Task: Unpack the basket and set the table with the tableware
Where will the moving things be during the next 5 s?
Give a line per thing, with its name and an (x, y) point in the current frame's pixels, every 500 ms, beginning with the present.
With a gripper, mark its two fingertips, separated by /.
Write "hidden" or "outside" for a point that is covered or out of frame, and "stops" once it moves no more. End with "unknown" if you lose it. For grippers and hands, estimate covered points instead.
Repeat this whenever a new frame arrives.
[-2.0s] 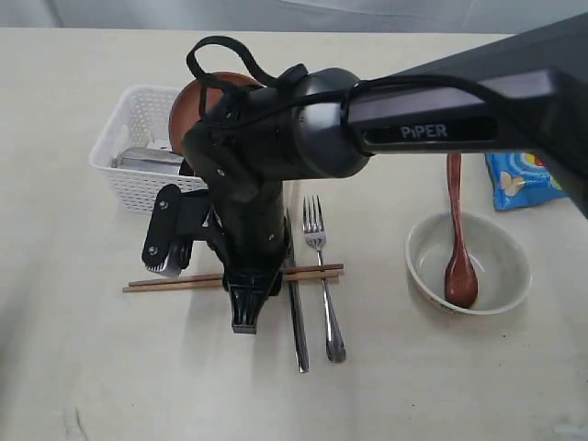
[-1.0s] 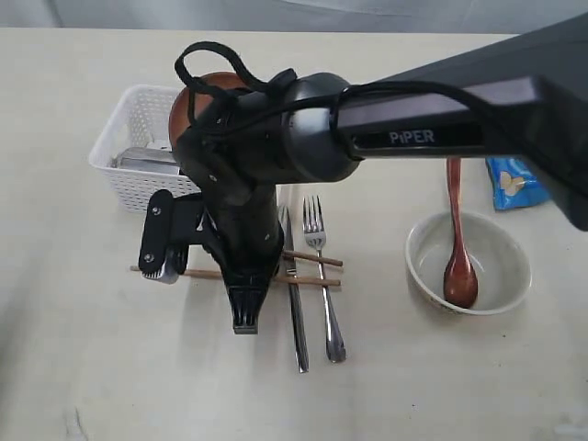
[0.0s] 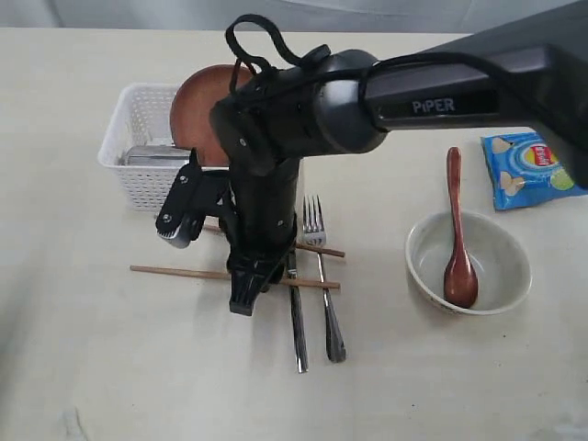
wooden chopstick: (235, 277) (310, 266) (385, 255) (459, 243) (478, 253) (475, 257) stops
robot's right gripper: (255, 293)/(265, 259) (242, 298)/(243, 293) (285, 238)/(286, 233) (474, 252)/(474, 246) (503, 260)/(503, 255) (497, 265)/(497, 260) (503, 276)/(500, 242) (456, 211)/(470, 177) (287, 219)/(302, 191) (284, 252)/(299, 228) (279, 255)/(292, 231)

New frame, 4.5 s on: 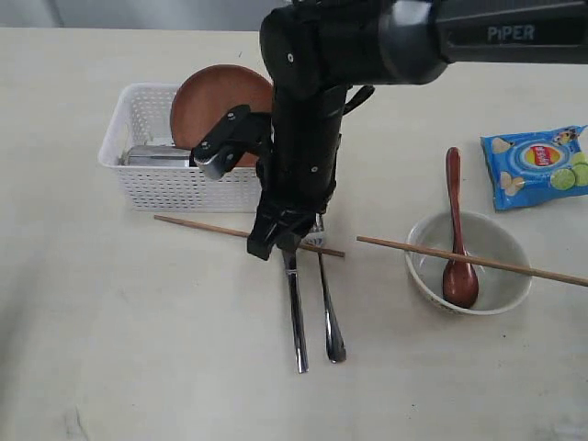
white plastic basket: (198, 147) (198, 147) (198, 147) (198, 146) (199, 144) (199, 143) (199, 143) (199, 143) (201, 142) (223, 126) (223, 126)
brown wooden plate: (228, 119) (228, 119) (228, 119) (228, 118) (227, 114) (227, 114) (227, 114) (227, 114) (228, 113) (240, 95) (240, 95)
steel cup: (160, 163) (160, 163) (160, 163) (160, 162) (161, 159) (161, 159) (161, 159) (161, 159) (162, 158) (182, 142) (182, 142)
robot's right gripper: (284, 252)/(299, 228) (279, 255)/(292, 231) (286, 240)/(286, 239) (240, 228)/(252, 202) (246, 247)/(261, 213) (258, 230)/(258, 229) (235, 252)/(235, 252) (247, 256)/(255, 231) (241, 251)/(252, 219) (239, 213)/(255, 186) (229, 271)/(243, 241)

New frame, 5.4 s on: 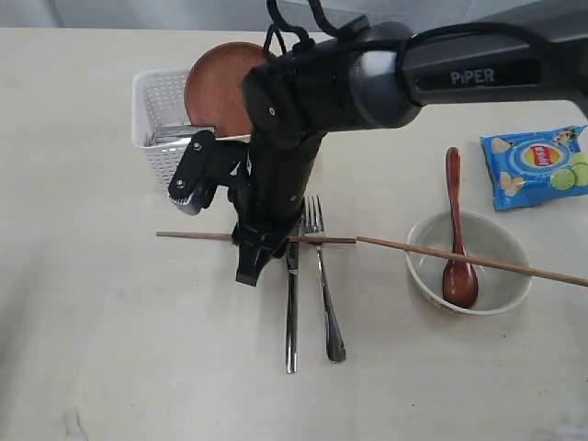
wooden chopstick: (256, 237) (256, 237) (252, 246) (314, 239) (392, 227) (470, 216) (472, 223) (474, 231) (475, 239) (477, 243) (479, 246)
steel fork: (324, 279) (324, 279) (321, 311) (321, 317) stops
robot's right gripper: (254, 263)/(265, 230) (245, 262)/(256, 226) (252, 256)/(253, 252) (246, 210)/(247, 205) (397, 176)/(400, 171) (456, 220)/(457, 215) (487, 234)/(488, 228) (470, 231)/(472, 226) (464, 242)/(465, 237) (468, 249)/(469, 244) (467, 260)/(472, 226)

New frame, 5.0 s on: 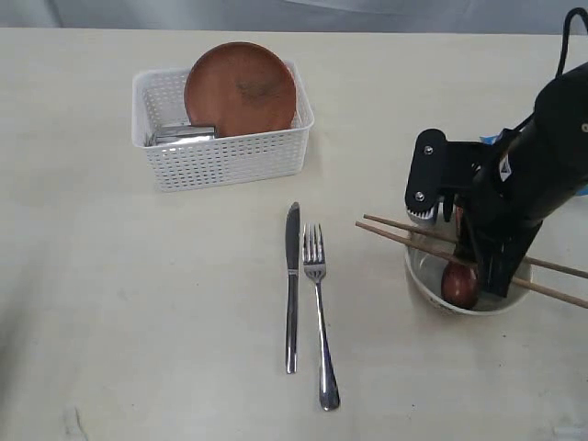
wooden chopstick: (473, 265) (473, 265) (473, 265) (473, 265) (473, 265) (473, 264) (473, 258) (474, 243) (471, 247) stops
white bowl: (469, 263) (469, 263) (469, 263) (469, 263) (469, 263) (469, 263) (467, 261) (461, 253) (458, 255) stops
robot's right gripper: (467, 260)/(472, 226) (493, 231)/(502, 204) (457, 269)/(481, 232) (447, 275)/(468, 240) (450, 277)/(469, 241) (452, 268)/(468, 235) (450, 268)/(465, 235) (451, 269)/(466, 236) (457, 247)/(474, 212) (361, 240)/(405, 221) (311, 333)/(361, 314)

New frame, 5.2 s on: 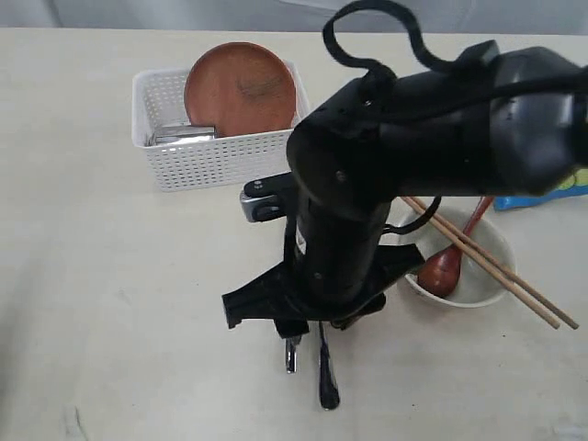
steel table knife: (292, 289) (292, 289) (273, 287) (273, 287) (273, 287) (273, 287) (273, 287) (273, 287) (282, 287) (304, 284) (308, 285)
steel fork: (321, 317) (321, 317) (320, 307) (332, 261) (335, 266) (337, 272) stops
robot's right gripper: (294, 337)/(343, 322) (303, 317)/(338, 306) (318, 303)/(322, 301) (329, 260)/(334, 259) (340, 270)/(345, 269) (322, 265)/(363, 258) (255, 293)/(287, 279) (267, 309)/(295, 294) (281, 295)/(291, 291) (302, 296)/(313, 293) (293, 289)/(304, 288)

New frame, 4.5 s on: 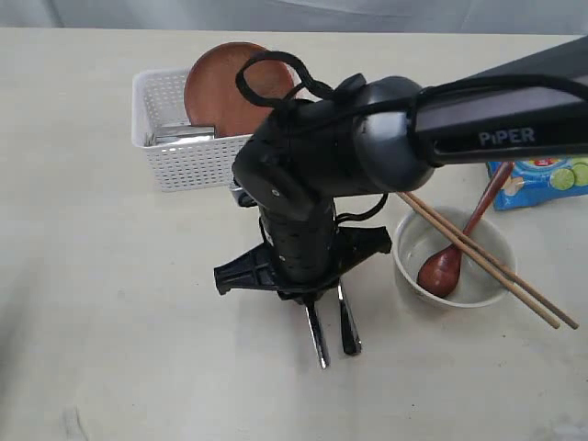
brown wooden plate: (240, 95) (240, 95) (240, 95) (240, 95) (240, 95) (240, 95) (240, 95) (240, 95) (240, 95) (230, 94) (234, 82)
steel cup: (182, 142) (182, 142) (182, 142) (182, 142) (182, 142) (182, 142) (182, 142) (182, 142) (182, 142) (177, 134) (175, 130)
robot's right gripper: (302, 296)/(313, 293) (293, 289)/(304, 288) (309, 296)/(320, 295) (312, 293)/(323, 292) (293, 285)/(328, 280) (240, 123)/(280, 120) (249, 48)/(291, 44) (240, 66)/(266, 44) (239, 77)/(261, 53) (239, 67)/(247, 58) (243, 55)/(249, 48)

